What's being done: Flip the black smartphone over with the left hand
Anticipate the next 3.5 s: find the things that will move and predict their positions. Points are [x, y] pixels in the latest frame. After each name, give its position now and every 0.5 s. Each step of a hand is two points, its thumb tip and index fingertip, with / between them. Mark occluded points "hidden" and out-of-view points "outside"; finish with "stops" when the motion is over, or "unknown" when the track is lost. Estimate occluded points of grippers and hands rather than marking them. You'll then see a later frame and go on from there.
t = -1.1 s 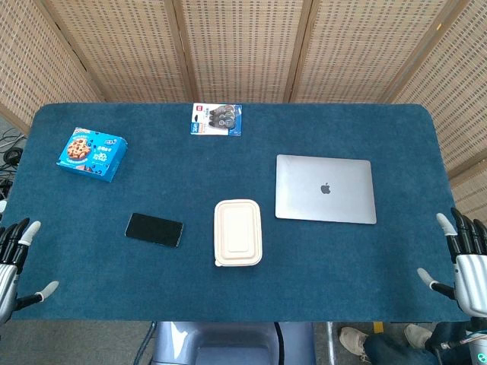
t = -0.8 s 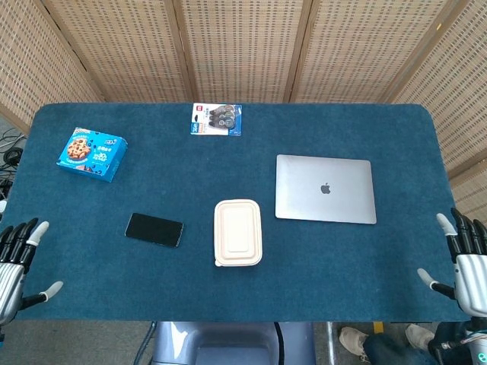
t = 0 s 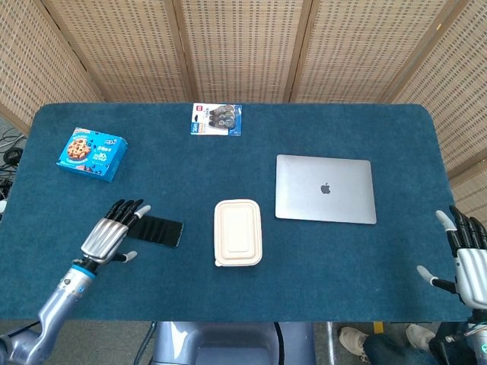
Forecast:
black smartphone with light blue back: [154, 230] [154, 230] [154, 230] [154, 230] [155, 229] [156, 216] [161, 204] [163, 201]
left robot hand: [135, 253]/[149, 207] [148, 246]/[162, 211] [151, 245]/[164, 214] [154, 244]/[166, 216] [155, 243]/[167, 218] [157, 221]/[166, 204] [163, 205]/[171, 170] [129, 217]/[129, 163]

